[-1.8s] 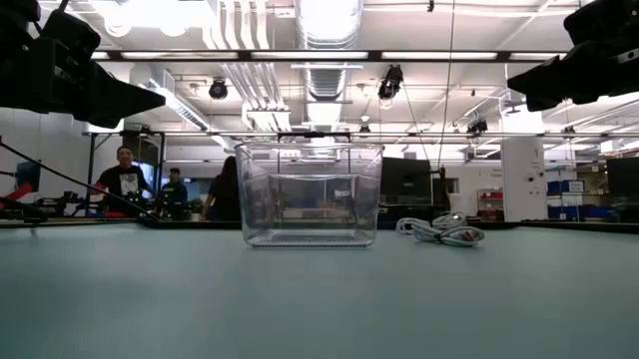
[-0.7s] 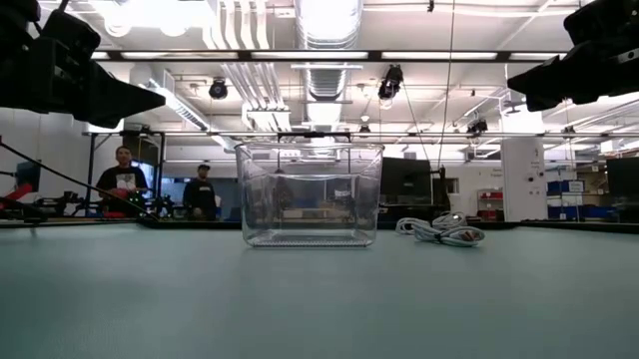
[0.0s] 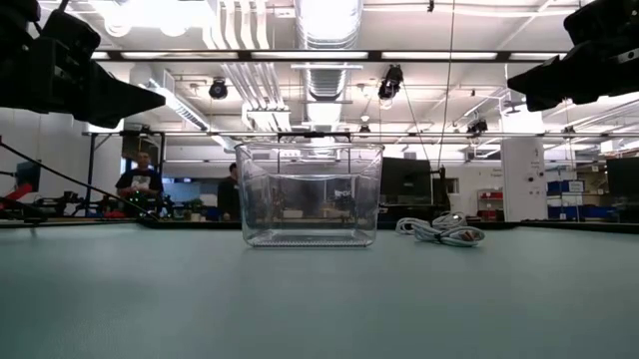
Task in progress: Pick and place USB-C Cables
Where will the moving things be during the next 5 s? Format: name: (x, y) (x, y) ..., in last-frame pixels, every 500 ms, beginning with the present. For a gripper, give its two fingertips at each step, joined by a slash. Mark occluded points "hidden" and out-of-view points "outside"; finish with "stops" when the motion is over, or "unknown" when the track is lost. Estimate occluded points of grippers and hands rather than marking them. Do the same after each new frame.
robot's left gripper: (161, 109)/(161, 109) (161, 109)/(161, 109) (161, 109)/(161, 109) (161, 109)/(161, 109) (161, 109)/(161, 109) (161, 109)/(161, 109) (161, 109)/(161, 109) (161, 109)/(161, 109) (161, 108)/(161, 108) (164, 60)/(164, 60) (161, 43)/(161, 43)
robot's right gripper: (509, 100)/(507, 102) (509, 100)/(507, 102) (509, 100)/(507, 102) (509, 100)/(507, 102) (509, 100)/(507, 102) (509, 100)/(507, 102) (509, 100)/(507, 102) (509, 100)/(507, 102) (509, 100)/(507, 102) (498, 103)/(497, 106) (496, 100)/(496, 103)

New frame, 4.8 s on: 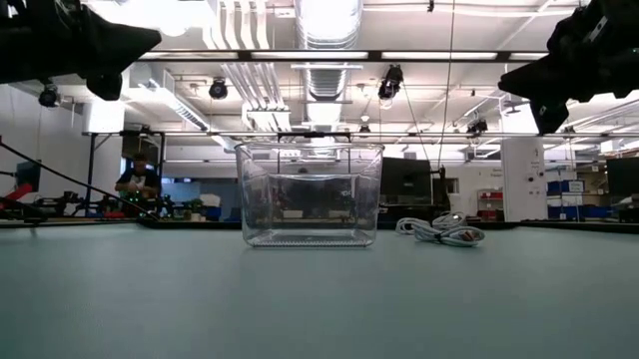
robot's right gripper: (497, 100)/(496, 103) (492, 107)/(491, 109) (490, 103)/(490, 105) (478, 75)/(478, 78) (460, 81)/(460, 84) (450, 90)/(450, 92) (450, 97)/(450, 100) (444, 90)/(443, 94) (452, 125)/(452, 127) (472, 168)/(472, 169) (438, 181)/(438, 181)

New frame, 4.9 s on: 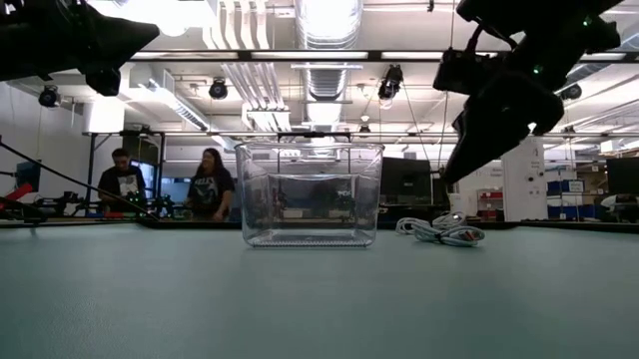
white braided coiled cable: (446, 233) (446, 233) (446, 233) (446, 233) (444, 231) (444, 168) (423, 70) (423, 4) hidden hidden hidden
robot's left gripper: (160, 37)/(160, 37) (160, 37)/(160, 37) (160, 38)/(160, 38) (161, 38)/(161, 38) (156, 23)/(156, 23) (149, 7)/(149, 7) outside outside outside outside outside
robot's right gripper: (442, 179)/(442, 179) (451, 201)/(451, 201) (435, 223)/(443, 220) (441, 252)/(451, 248) (445, 248)/(447, 247) (446, 187)/(447, 187) (411, 68)/(412, 69) outside outside outside outside

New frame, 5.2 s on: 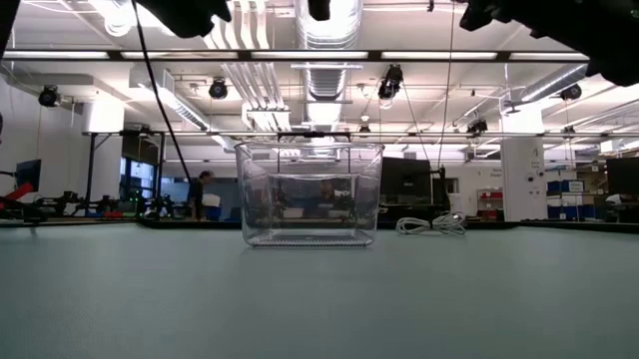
white braided coiled cable: hidden (437, 1) (437, 1) (436, 2) (436, 2) (433, 3) (429, 6) (424, 8) (375, 24) (324, 49) (302, 92)
robot's left gripper: outside outside outside outside outside outside outside outside (386, 8)/(387, 7) (332, 46)/(333, 45) (312, 107)/(313, 106)

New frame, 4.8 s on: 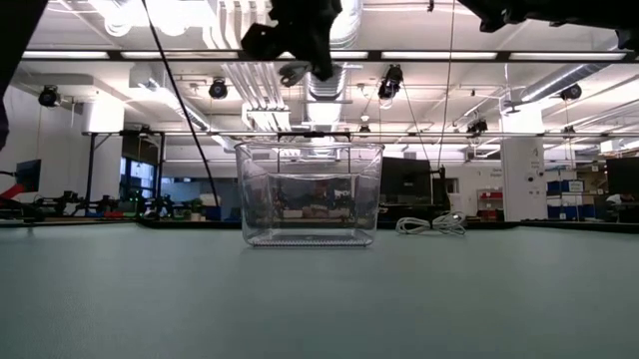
white braided coiled cable: (302, 71) (303, 125) (304, 155) (306, 182) (307, 192) (307, 192) (328, 222) (332, 229) stops
robot's left gripper: (324, 79)/(324, 79) (324, 136)/(325, 136) (328, 159)/(330, 158) (325, 189)/(327, 188) (327, 198)/(329, 198) (329, 198)/(331, 197) (327, 197)/(338, 195) (333, 156)/(344, 151) (345, 56)/(353, 51) (325, 45)/(333, 37) (299, 54)/(307, 46)
robot's right gripper: outside outside outside outside outside outside outside outside (438, 1)/(436, 4) (442, 45)/(439, 49) (474, 80)/(469, 85)

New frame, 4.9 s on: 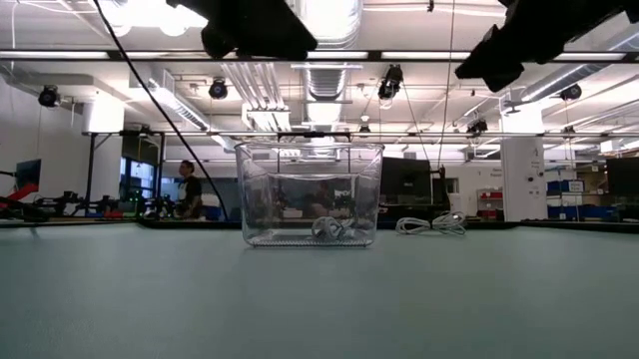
blue braided coiled cable: hidden hidden hidden hidden hidden (613, 203) (568, 167) (494, 105) (419, 44) (401, 22) (398, 14)
robot's left gripper: (305, 51)/(313, 43) (289, 61)/(298, 54) (290, 61)/(298, 54) (290, 61)/(298, 54) (290, 61)/(298, 54) (290, 61)/(298, 54) (294, 52)/(303, 44) (300, 34)/(309, 23) (305, 19)/(314, 5) (308, 10)/outside outside
robot's right gripper: (462, 67)/(458, 72) (574, 139)/(564, 142) outside outside outside outside (562, 145)/(558, 145) (436, 18)/(434, 19) outside outside outside

